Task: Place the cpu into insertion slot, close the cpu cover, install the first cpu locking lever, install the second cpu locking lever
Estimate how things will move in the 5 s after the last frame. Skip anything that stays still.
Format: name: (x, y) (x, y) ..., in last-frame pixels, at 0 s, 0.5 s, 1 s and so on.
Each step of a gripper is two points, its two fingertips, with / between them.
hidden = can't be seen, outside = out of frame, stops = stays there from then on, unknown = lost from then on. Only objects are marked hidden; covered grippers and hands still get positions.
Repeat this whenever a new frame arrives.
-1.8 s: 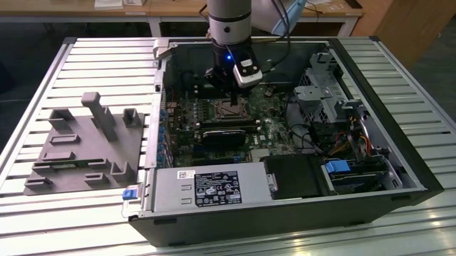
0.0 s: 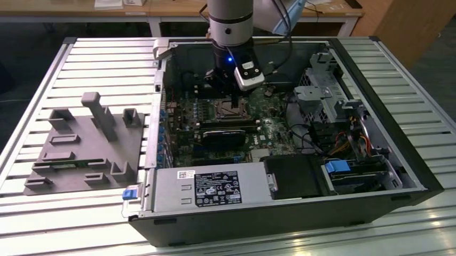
gripper: (236, 108)/(236, 108) (237, 110)/(236, 110) (235, 112)/(235, 112) (234, 114)/(234, 114) (234, 114)/(234, 114) (233, 113)/(232, 113) (230, 115)/(230, 115) stops

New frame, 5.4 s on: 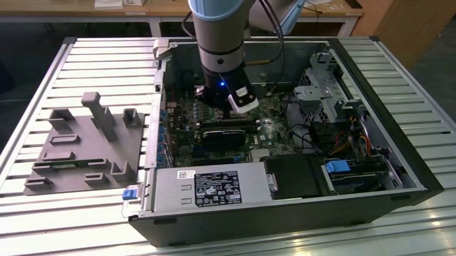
gripper: (228, 117)/(228, 117) (228, 118)/(228, 118) (225, 118)/(225, 118) (225, 119)/(225, 119) (224, 120)/(224, 120) (221, 120)/(221, 120) stops

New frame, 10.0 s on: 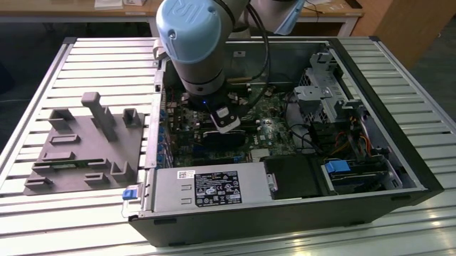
gripper: (216, 117)/(216, 117) (219, 117)/(219, 117) (225, 116)/(225, 116) (231, 116)/(231, 116) (233, 116)/(233, 116) (233, 114)/(233, 114) stops

